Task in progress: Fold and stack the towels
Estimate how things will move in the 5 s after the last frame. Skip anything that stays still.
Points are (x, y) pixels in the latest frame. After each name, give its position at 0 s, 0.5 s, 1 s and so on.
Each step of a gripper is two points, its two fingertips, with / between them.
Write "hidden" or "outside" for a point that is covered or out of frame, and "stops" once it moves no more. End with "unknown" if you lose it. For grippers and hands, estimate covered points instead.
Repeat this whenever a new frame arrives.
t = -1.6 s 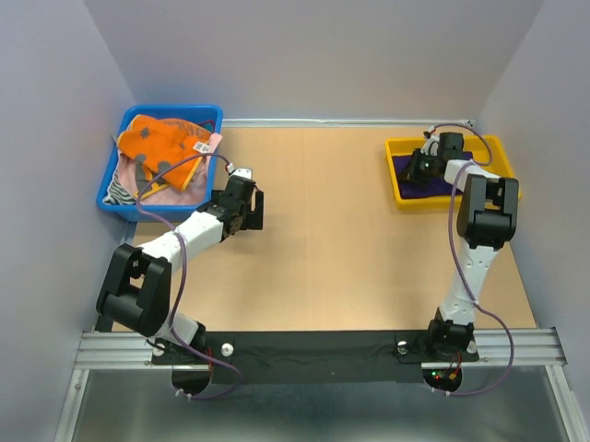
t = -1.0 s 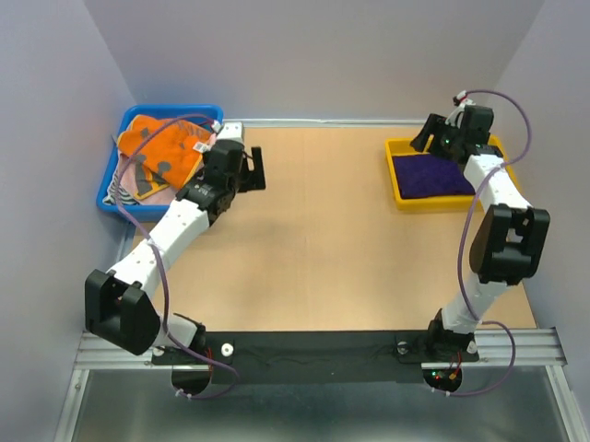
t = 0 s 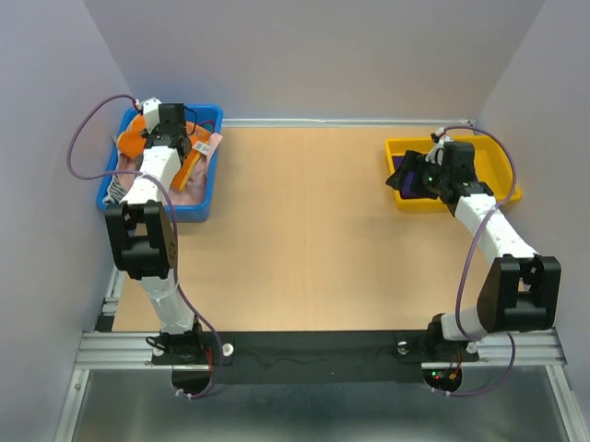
orange and grey towel: (161, 152) (231, 120) (302, 110) (313, 243) stops
robot's left gripper: (161, 156)/(162, 156) (174, 107)/(174, 107) (260, 83)/(260, 83) (268, 260)/(290, 261) (294, 209)/(316, 213) (303, 185)/(323, 191) (310, 188)/(328, 197) (321, 190)/(338, 199) (324, 192)/(341, 201) (329, 187)/(347, 194) (335, 193)/(340, 195)
robot's right gripper: (386, 180)/(409, 186) (385, 180)/(407, 186) (388, 178)/(411, 182) (355, 205)/(377, 205) (352, 242)/(371, 243) (353, 246)/(374, 247) (353, 247)/(373, 247) (359, 256)/(376, 256) (367, 256)/(367, 256) stops

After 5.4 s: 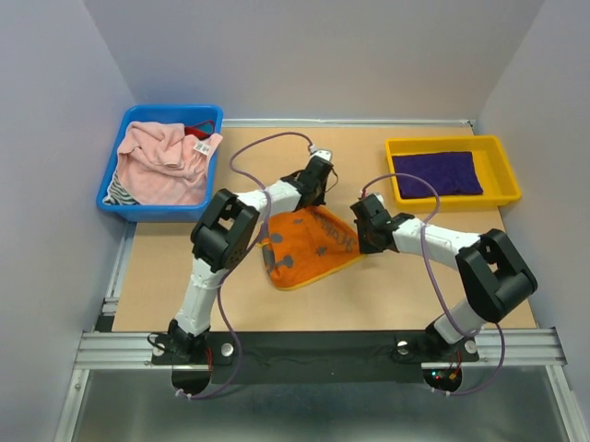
orange and grey towel: (308, 245) (307, 192) (311, 175) (315, 187) (308, 211) (306, 206) (305, 214) (305, 224) (305, 230) stops
robot's left gripper: (314, 197)/(314, 197) (292, 134)/(292, 134) (279, 111)/(279, 111) (261, 128)/(261, 128) (259, 126)/(259, 126) (266, 132)/(266, 132) (268, 161)/(268, 161) (266, 185)/(266, 185) (263, 203)/(263, 203) (265, 225)/(265, 225) (267, 235)/(267, 235)
robot's right gripper: (368, 246)/(368, 246) (369, 163)/(369, 163) (386, 111)/(386, 111) (394, 120)/(394, 120) (356, 131)/(356, 131) (349, 140)/(349, 140) (350, 171)/(350, 171) (351, 192)/(351, 192) (350, 215)/(350, 215) (351, 229)/(351, 229) (350, 237)/(350, 237)

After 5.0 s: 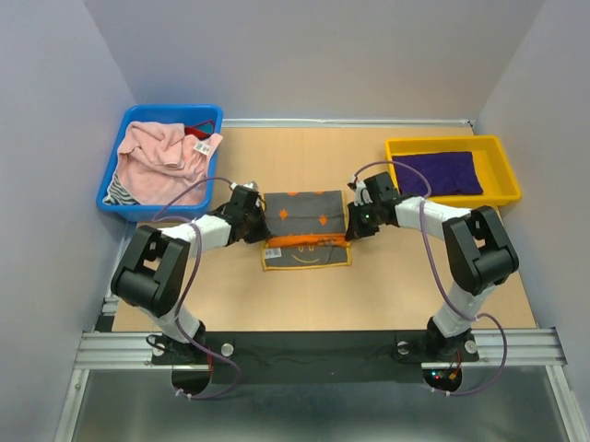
robot's left gripper: (267, 235)/(267, 235) (269, 215)/(269, 215) (264, 200)/(264, 200) (264, 211)/(264, 211) (265, 219)/(265, 219) (266, 232)/(266, 232) (268, 239)/(268, 239) (245, 250)/(264, 245) (243, 253)/(259, 247) (246, 257)/(258, 252) (248, 256)/(259, 252)
robot's right gripper: (350, 237)/(350, 237) (353, 215)/(353, 215) (352, 204)/(352, 204) (353, 207)/(353, 207) (353, 218)/(353, 218) (353, 229)/(353, 229) (353, 238)/(353, 238) (358, 237)/(370, 235) (341, 249)/(350, 247) (341, 258)/(347, 259) (336, 255)/(342, 256)

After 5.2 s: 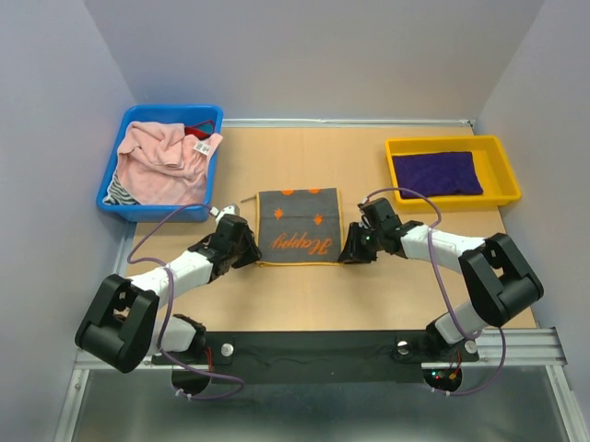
robot's left gripper: (249, 256)/(260, 252) (250, 256)/(260, 253) (251, 256)/(259, 253) (252, 255)/(258, 253) (251, 257)/(258, 254) (259, 266)/(264, 264) (259, 265)/(265, 263) (256, 265)/(265, 262) (262, 263)/(262, 263) (264, 255)/(264, 255) (266, 263)/(268, 263)
robot's right gripper: (337, 260)/(343, 261) (338, 262)/(343, 263) (341, 263)/(341, 263) (339, 253)/(339, 253) (346, 253)/(346, 253) (347, 255)/(347, 255) (347, 255)/(347, 255) (346, 252)/(346, 252) (346, 251)/(346, 251) (351, 241)/(351, 241) (356, 252)/(356, 252)

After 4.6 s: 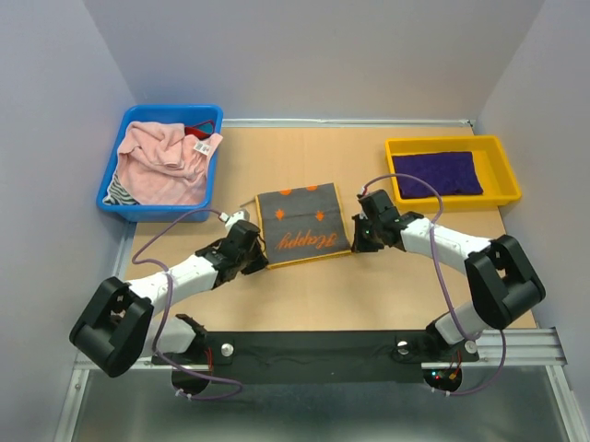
orange and grey towel: (302, 226) (305, 226) (307, 227) (315, 228) (317, 231) (320, 243) (321, 243) (322, 243) (322, 243) (326, 241) (329, 239)
robot's left gripper: (265, 261)/(265, 261) (263, 265)/(271, 261) (261, 237)/(274, 232) (264, 223)/(278, 220) (269, 234)/(282, 231) (265, 237)/(279, 234) (292, 204)/(303, 199) (300, 192)/(309, 187) (296, 197)/(303, 192) (286, 209)/(292, 204) (283, 207)/(289, 202)
robot's right gripper: (354, 248)/(354, 248) (357, 252)/(357, 252) (359, 249)/(360, 249) (360, 234)/(364, 234) (353, 245)/(357, 245) (348, 257)/(361, 257) (307, 203)/(324, 206) (302, 195)/(318, 200) (305, 194)/(318, 200) (321, 190)/(332, 198) (345, 186)/(357, 193)

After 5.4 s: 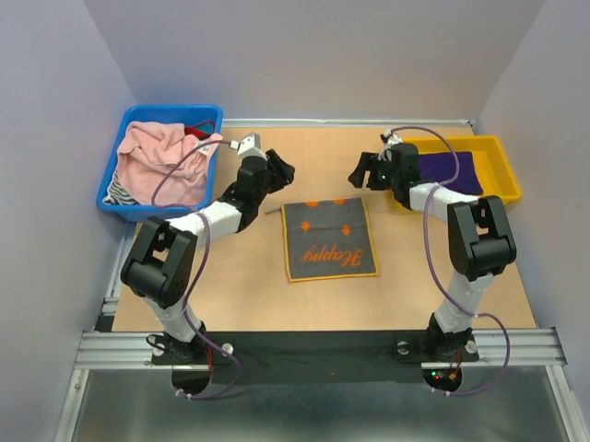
robot's left gripper: (278, 174)/(292, 168) (259, 187)/(285, 191) (267, 184)/(291, 193) (281, 186)/(298, 195) (284, 196)/(295, 204) (282, 192)/(293, 199) (281, 197)/(291, 204) (281, 202)/(289, 206) (285, 203)/(285, 203) (284, 184)/(284, 184) (279, 202)/(279, 202)
robot's right gripper: (348, 178)/(367, 178) (352, 199)/(362, 194) (353, 201)/(361, 195) (357, 203)/(358, 202) (357, 203)/(358, 202) (358, 203)/(358, 202) (358, 203)/(358, 202) (358, 203)/(358, 202) (359, 203)/(359, 203) (363, 192)/(363, 192) (361, 203)/(362, 202)

